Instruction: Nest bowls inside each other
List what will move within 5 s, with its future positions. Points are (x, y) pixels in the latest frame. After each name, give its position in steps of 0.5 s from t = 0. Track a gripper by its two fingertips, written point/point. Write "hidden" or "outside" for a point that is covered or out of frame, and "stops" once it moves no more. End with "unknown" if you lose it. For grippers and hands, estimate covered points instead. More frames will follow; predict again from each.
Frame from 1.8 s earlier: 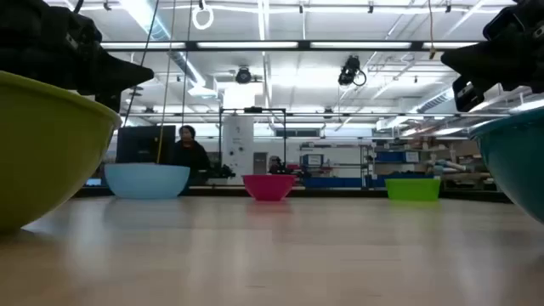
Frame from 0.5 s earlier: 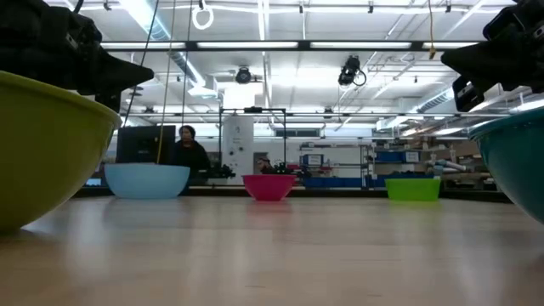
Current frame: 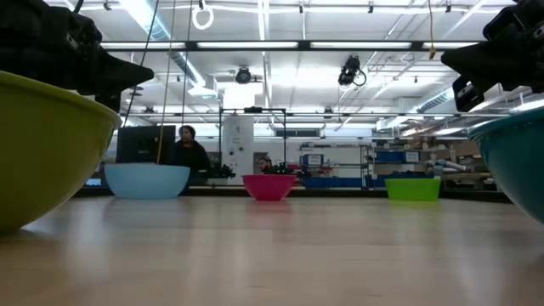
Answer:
light blue bowl: (147, 180) (147, 180) (147, 180) (147, 180) (147, 180) (147, 180) (147, 180) (161, 173) (165, 91) (68, 70) hidden
robot's left gripper: (151, 74)/(151, 74) (151, 74)/(151, 74) (152, 69)/(152, 69) (153, 49)/(153, 49) (143, 89)/(145, 85) (144, 139)/(148, 138) (153, 171)/(154, 172) (165, 171)/(165, 171) (153, 73)/(153, 73) outside outside
robot's right gripper: (444, 59)/(442, 61) (444, 59)/(442, 61) (444, 59)/(442, 61) (429, 37)/(428, 39) (413, 109)/(413, 109) (372, 88)/(372, 88) (334, 78)/(336, 82) (304, 98)/(312, 110) (293, 100)/(301, 109) (301, 110)/(309, 117) (303, 114)/(313, 122)

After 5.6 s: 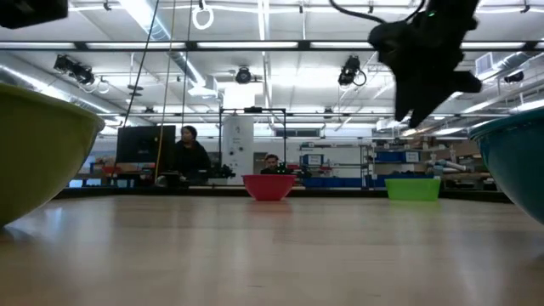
teal bowl: (522, 162) (522, 162) (522, 162) (384, 122) (308, 85) (258, 71) (96, 39) (31, 54) hidden hidden hidden
small lime green bowl: (413, 189) (413, 189) (413, 189) (413, 189) (413, 189) (413, 189) (413, 189) (413, 189) (413, 189) (413, 189) (397, 183)
robot's left gripper: outside (131, 30)/outside (186, 40)/(179, 4) (260, 32)/outside (269, 61)/(281, 40) (255, 79)/(256, 78) (103, 59)/(102, 57) (36, 74)/(34, 72) (25, 126)/(12, 117) (73, 70)/(60, 36) (123, 73)/(126, 56)
robot's right gripper: (401, 121)/(414, 127) (531, 112)/(537, 122) outside (415, 107)/(417, 108) (345, 79)/(347, 80) (330, 45)/(338, 52) (328, 80)/(340, 86) (329, 112)/(340, 116) (348, 127)/(359, 128) (379, 177)/(389, 175) (380, 179)/(381, 178)

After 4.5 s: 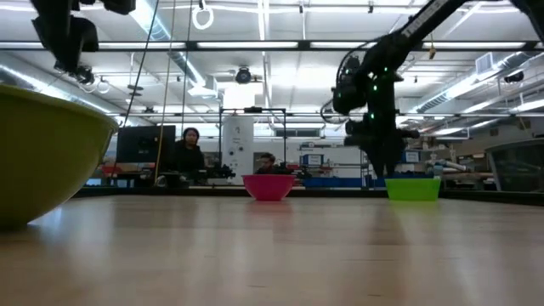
small lime green bowl: (413, 189) (397, 183) (367, 156) (336, 130) (306, 104) (283, 99) (145, 25) (10, 36) hidden hidden hidden
small pink bowl: (269, 187) (269, 187) (269, 187) (269, 187) (269, 187) (269, 187) (269, 187) (269, 187) (269, 187) (273, 186) (260, 125)
robot's left gripper: (73, 70)/(60, 36) (123, 73)/(126, 56) (216, 52)/(225, 35) (270, 56)/(280, 38) (280, 95)/(291, 82) (265, 106)/(265, 106) (163, 55)/(163, 55) outside outside (34, 76)/(20, 47) (154, 90)/(161, 82)
robot's right gripper: (379, 177)/(389, 175) (380, 179)/(381, 178) (348, 107)/(348, 107) (326, 107)/(326, 107) (319, 108)/(319, 108) (315, 54)/(316, 50) (319, 52)/(326, 56) (305, 146)/(313, 150) (295, 164)/(303, 168) (285, 188)/(295, 193) (273, 131)/(274, 132)

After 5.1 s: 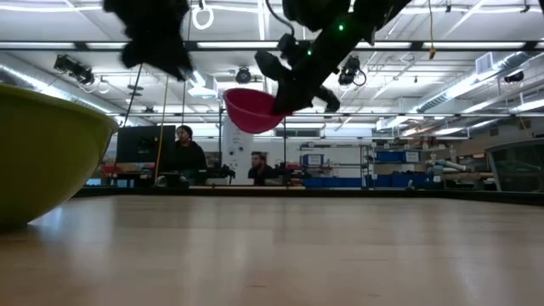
small pink bowl: (257, 110) (252, 101) (211, 93) (66, 61) (22, 56) hidden hidden hidden hidden hidden hidden
robot's left gripper: (184, 80)/(192, 72) (233, 75)/(239, 69) (221, 83)/(222, 82) (42, 66)/(40, 65) (9, 105)/outside (54, 90)/(24, 56) outside outside (158, 41)/(158, 41) (142, 44)/(142, 44) (126, 48)/(126, 47)
robot's right gripper: (272, 118)/(273, 119) (271, 106)/(272, 107) (260, 66)/(267, 72) (299, 33)/(310, 44) (301, 40)/(313, 51) (304, 44)/(316, 56) outside outside (408, 17)/(408, 17) (406, 62)/(406, 62) (428, 45)/(428, 45)

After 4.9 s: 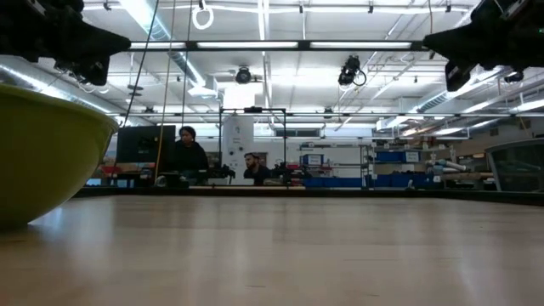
robot's left gripper: (128, 41)/(128, 41) (124, 61)/(124, 60) (136, 77)/(136, 77) (135, 68)/(134, 68) stops
robot's right gripper: (423, 42)/(422, 42) (429, 57)/(429, 57) (432, 67)/(431, 67) stops

